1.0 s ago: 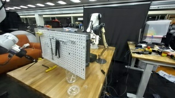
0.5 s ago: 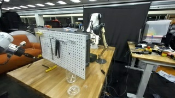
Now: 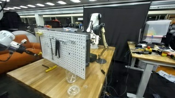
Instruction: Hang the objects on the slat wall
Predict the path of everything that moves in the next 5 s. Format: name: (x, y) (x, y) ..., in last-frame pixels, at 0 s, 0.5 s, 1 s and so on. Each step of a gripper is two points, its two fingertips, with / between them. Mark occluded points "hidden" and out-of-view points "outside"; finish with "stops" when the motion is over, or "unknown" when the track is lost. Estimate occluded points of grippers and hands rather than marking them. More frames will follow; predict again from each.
yellow T-handle hex key: (37, 57) (38, 54) (37, 51) (39, 50) (38, 46) (38, 42) (39, 41) (39, 41) (39, 40) (41, 38) (43, 37)
gripper: (38, 56)/(38, 56) (39, 53)/(39, 53) (38, 51)/(38, 50) (40, 49)/(40, 49) (40, 45)/(40, 44) (39, 40)/(39, 40) (40, 40)/(40, 40) (40, 40)/(40, 40) (39, 40)/(39, 40) (42, 36)/(42, 36) (45, 35)/(45, 35)

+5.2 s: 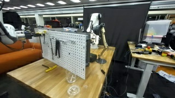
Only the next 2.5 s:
yellow T-handle hex key: (44, 37) (46, 38) (47, 39) stops
gripper: (45, 35)/(45, 35) (46, 37)/(46, 37) (47, 37)/(47, 37) (46, 38)/(47, 39) (40, 36)/(41, 37) (31, 37)/(32, 38)

